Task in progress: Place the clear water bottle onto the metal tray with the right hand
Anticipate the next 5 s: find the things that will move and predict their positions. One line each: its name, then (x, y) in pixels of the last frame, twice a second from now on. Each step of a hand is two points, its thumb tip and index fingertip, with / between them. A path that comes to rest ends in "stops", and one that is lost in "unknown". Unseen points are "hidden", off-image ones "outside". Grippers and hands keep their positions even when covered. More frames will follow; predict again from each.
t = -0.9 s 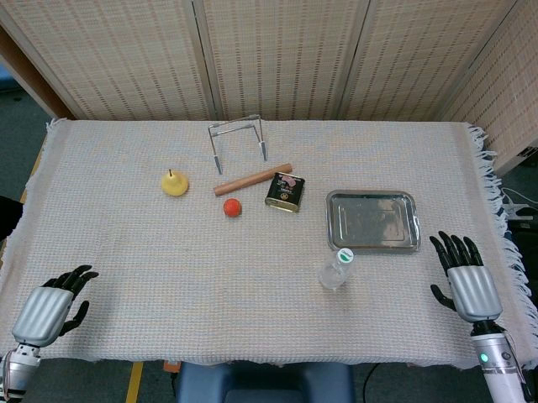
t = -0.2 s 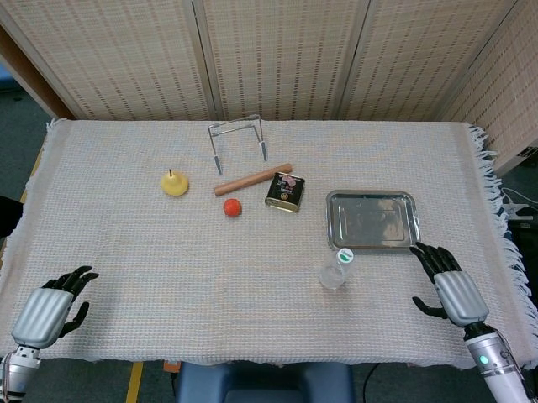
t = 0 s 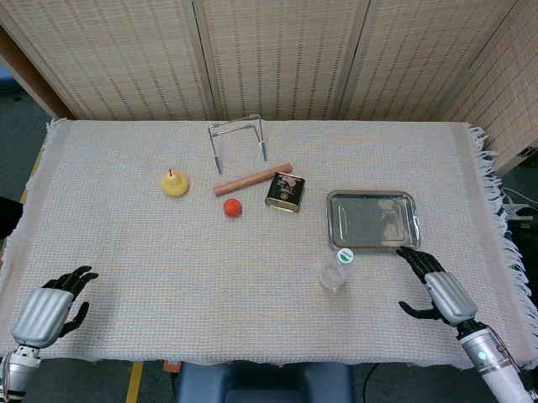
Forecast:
clear water bottle: (335, 270) (335, 270) (335, 270) (334, 267) (338, 263) (353, 243) (353, 241) (355, 240) (360, 238) (355, 239) (367, 235)
left hand: (87, 301)/(98, 275) (84, 303)/(96, 275) (85, 304)/(97, 276) (86, 305)/(98, 277) (87, 306)/(100, 278) (90, 306)/(103, 279) (92, 308)/(106, 281) (93, 309)/(107, 281) stops
right hand: (399, 302)/(396, 250) (359, 300)/(350, 248) (340, 292)/(331, 243) (334, 281)/(326, 245) (337, 276)/(330, 247) (350, 259)/(345, 228) (351, 257)/(345, 226) (351, 257)/(343, 220) (355, 256)/(349, 219) (350, 255)/(346, 222) (362, 249)/(360, 219)

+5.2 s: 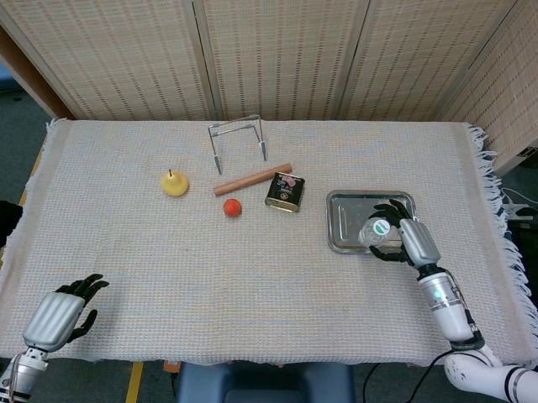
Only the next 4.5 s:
clear water bottle: (374, 233) (354, 244) (374, 231) (395, 220) (404, 222) (408, 218) (393, 223) (389, 223) (390, 224) (392, 228)
right hand: (370, 247)/(368, 217) (349, 259)/(344, 226) (369, 246)/(367, 215) (389, 234)/(390, 204) (398, 236)/(399, 207) (402, 231)/(404, 201) (389, 237)/(391, 202) (386, 242)/(387, 203) (397, 247)/(400, 202) (410, 258)/(409, 213)

